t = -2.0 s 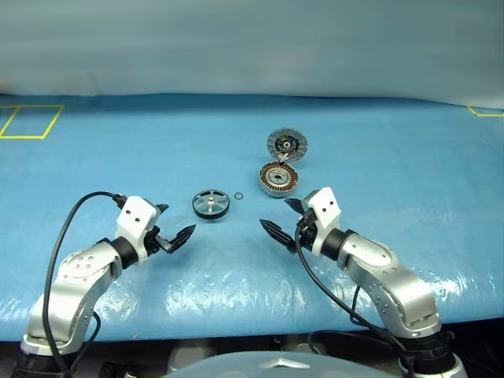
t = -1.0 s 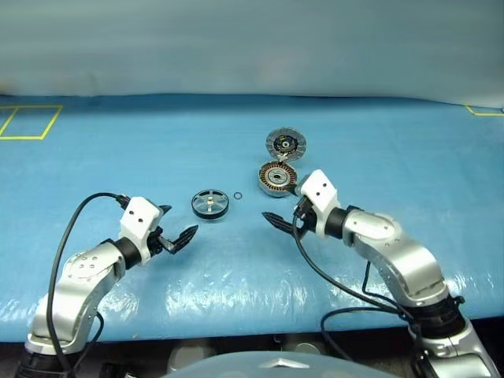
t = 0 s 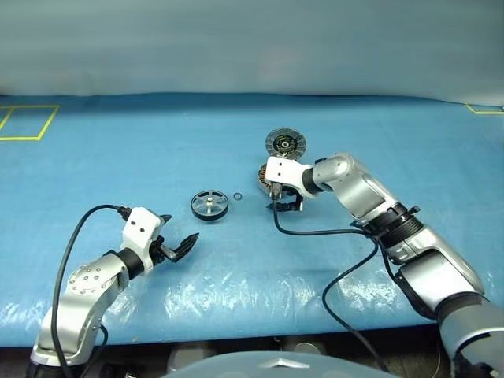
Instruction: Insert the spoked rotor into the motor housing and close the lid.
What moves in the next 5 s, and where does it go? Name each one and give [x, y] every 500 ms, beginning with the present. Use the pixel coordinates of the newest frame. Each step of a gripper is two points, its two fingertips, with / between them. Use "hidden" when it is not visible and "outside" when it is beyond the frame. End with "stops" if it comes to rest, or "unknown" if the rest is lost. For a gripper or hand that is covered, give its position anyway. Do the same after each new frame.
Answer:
motor housing with copper coils: [278, 179] [278, 179] [278, 179] [275, 180] [269, 211] [254, 233] [243, 237] [232, 247] stops
round metal lid: [285, 144] [285, 144] [285, 144] [283, 145] [281, 176] [273, 200] [265, 205] [240, 214] stops
small black ring: [238, 196] [238, 196] [238, 196] [235, 197] [235, 197] [230, 198] stops
spoked rotor: [210, 205] [210, 205] [210, 205] [207, 206] [207, 206] [202, 208] stops
left gripper: [172, 216]/[199, 233] [174, 215]/[200, 232] [175, 214]/[202, 232] [176, 215]/[203, 232] [177, 217]/[204, 233] [178, 217]/[205, 234] [178, 217]/[205, 234] [179, 217]/[205, 234] [180, 216]/[206, 233] [183, 218]/[209, 236] [185, 223]/[210, 243]
right gripper: [272, 178]/[265, 207] [274, 179]/[268, 206] [276, 180]/[270, 206] [272, 183]/[269, 196] [269, 220]/[266, 235] [254, 244]/[248, 262] [241, 244]/[231, 274] [236, 233]/[224, 274] [249, 233]/[245, 277] [287, 181]/[279, 215] [255, 176]/[259, 206]

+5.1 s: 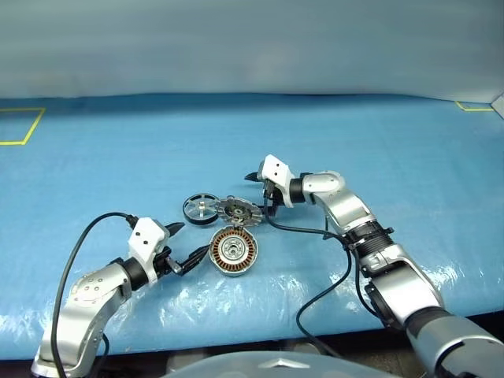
small black ring: [230, 199] [228, 199] [226, 199] [225, 199] [238, 193] [262, 184] [282, 185] [268, 207] [254, 228] [241, 239] [235, 243]
left gripper: [185, 224]/[210, 245] [183, 228]/[208, 249] [181, 228]/[206, 249] [180, 230]/[205, 250] [181, 229]/[206, 249] [183, 226]/[208, 247] [187, 225]/[212, 248] [188, 225]/[213, 249] [190, 225]/[213, 250] [193, 229]/[215, 256] [196, 238]/[216, 267]
right gripper: [244, 178]/[252, 207] [239, 180]/[247, 208] [233, 184]/[239, 209] [230, 185]/[234, 206] [242, 182]/[244, 198] [262, 178]/[263, 188] [281, 181]/[280, 189] [268, 202]/[265, 211] [255, 222]/[250, 234] [243, 232]/[237, 244] [238, 235]/[231, 247]

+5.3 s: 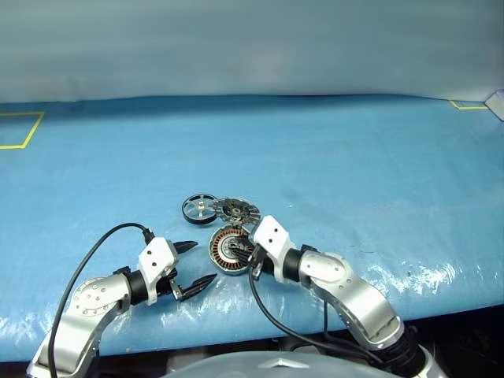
left gripper: [198, 243]/[217, 274] [198, 241]/[217, 271] [198, 239]/[217, 270] [198, 237]/[217, 268] [198, 238]/[217, 268] [197, 238]/[216, 268] [196, 239]/[216, 268] [196, 239]/[216, 268] [187, 234]/[207, 261] [170, 198]/[188, 226] [178, 185]/[190, 212]
right gripper: [235, 238]/[228, 249] [234, 239]/[228, 250] [234, 239]/[228, 251] [235, 239]/[228, 252] [232, 242]/[228, 249] [229, 244]/[227, 247] [230, 243]/[228, 246] [233, 241]/[231, 244] [235, 238]/[233, 241] [244, 241]/[243, 245] [248, 243]/[247, 246]

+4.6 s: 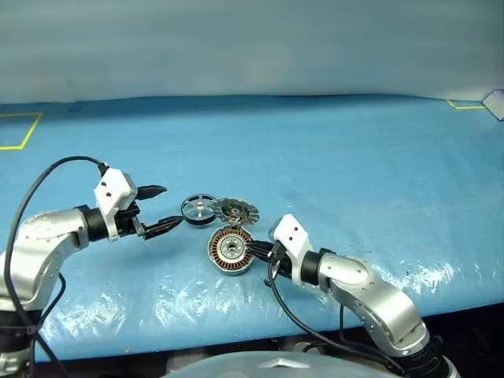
spoked rotor: [200, 209] [200, 209] [200, 210] [199, 214] [199, 215] [199, 215] [199, 215] [198, 214] [197, 213] [193, 217] [191, 229]
left gripper: [167, 189]/[184, 217] [180, 186]/[190, 212] [188, 190]/[194, 213] [195, 192]/[198, 217] [195, 194]/[196, 220] [198, 195]/[197, 223] [197, 203]/[195, 229] [195, 204]/[194, 224] [194, 205]/[193, 220] [188, 210]/[187, 223] [186, 222]/[184, 236]
right gripper: [247, 243]/[245, 246] [249, 243]/[247, 246] [250, 242]/[249, 245] [250, 242]/[249, 245] [250, 241]/[248, 244] [248, 242]/[247, 245] [249, 242]/[247, 245] [248, 241]/[246, 245] [247, 241]/[246, 244] [248, 242]/[247, 245] [261, 245]/[260, 248]

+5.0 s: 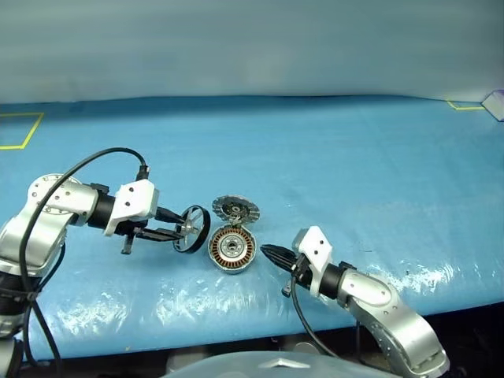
round metal lid: [236, 209] [236, 209] [236, 209] [236, 209] [235, 209] [235, 209] [235, 209] [235, 210] [232, 218] [228, 233] [227, 242]
spoked rotor: [191, 229] [227, 248] [227, 246] [226, 244] [227, 241] [230, 244] [232, 246] [232, 246] [232, 246] [232, 246] hidden
left gripper: [186, 222]/[184, 236] [220, 239]/[218, 256] [220, 237]/[218, 253] [220, 235]/[219, 251] [221, 233]/[220, 248] [218, 242]/[216, 262] [220, 255]/[217, 268] [234, 267]/[234, 273] [231, 267]/[233, 271] [218, 264]/[221, 267] [215, 269]/[218, 271]
right gripper: [261, 245]/[260, 248] [265, 252]/[263, 255] [263, 252]/[262, 255] [262, 253]/[260, 256] [260, 253]/[258, 256] [273, 244]/[271, 247] [283, 214]/[281, 217] [261, 181]/[259, 184] [235, 198]/[234, 202] [229, 221]/[228, 225] [222, 235]/[220, 239]

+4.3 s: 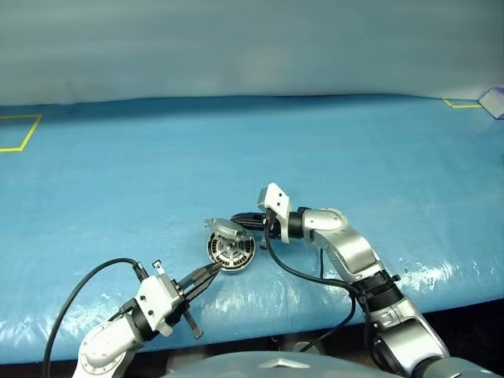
round metal lid: [228, 230] [228, 238] [227, 247] [226, 254] stops
left gripper: [220, 262]/[222, 265] [217, 267]/[219, 270] [214, 271]/[216, 274] [211, 275]/[213, 277] [193, 237]/[196, 240] [192, 219]/[194, 222] [205, 231]/[206, 235] [207, 237]/[208, 241] [200, 240]/[201, 243] [195, 243]/[197, 246] [195, 244]/[197, 246]
right gripper: [232, 216]/[231, 220] [225, 229]/[223, 233] [218, 243]/[216, 247] [212, 255]/[210, 259] [223, 249]/[222, 253] [236, 244]/[236, 248] [249, 242]/[248, 246] [264, 228]/[253, 243] [245, 221]/[227, 250] [227, 229]/[209, 263] [227, 235]/[211, 267]

